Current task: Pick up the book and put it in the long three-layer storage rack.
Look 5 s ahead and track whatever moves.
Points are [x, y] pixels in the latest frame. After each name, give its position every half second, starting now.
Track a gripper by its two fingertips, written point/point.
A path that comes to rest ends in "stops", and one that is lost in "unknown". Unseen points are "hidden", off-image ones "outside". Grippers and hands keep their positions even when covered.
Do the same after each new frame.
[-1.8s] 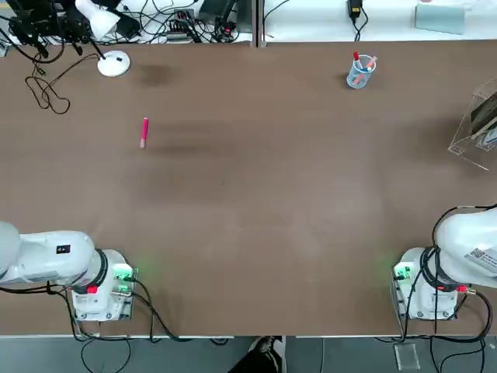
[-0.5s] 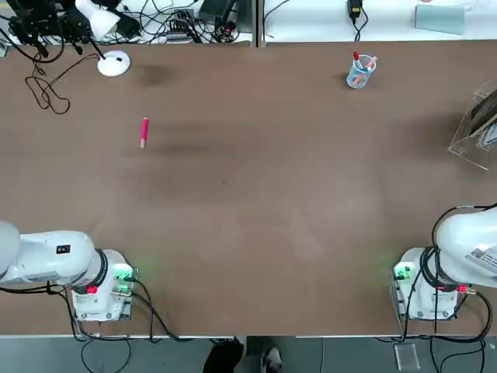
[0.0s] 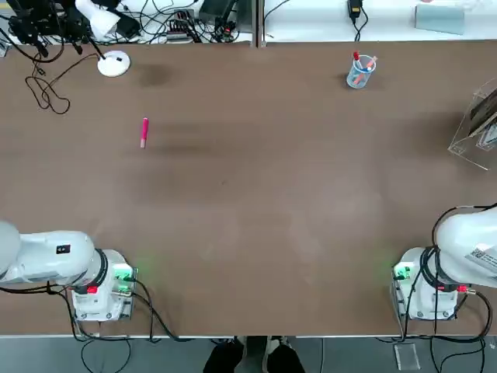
left gripper: [46, 58]/[81, 54] [46, 56]/[81, 54] [46, 54]/[81, 51] [46, 53]/[80, 50] [46, 53]/[80, 50] [46, 53]/[80, 49] [46, 52]/[80, 49] [46, 52]/[80, 49] [45, 51]/[80, 48] [44, 50]/[79, 47] [43, 47]/[77, 45]

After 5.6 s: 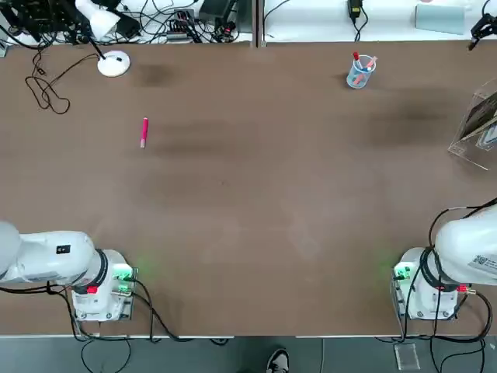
right gripper: [470, 50]/[495, 52] [455, 46]/[484, 48] [442, 41]/[472, 43] [435, 30]/[466, 30] [427, 18]/[460, 17] [434, 12]/[471, 11] [441, 19]/[478, 17] [439, 25]/[476, 23] [440, 26]/[477, 24] [441, 28]/[478, 25] [443, 30]/[479, 26]

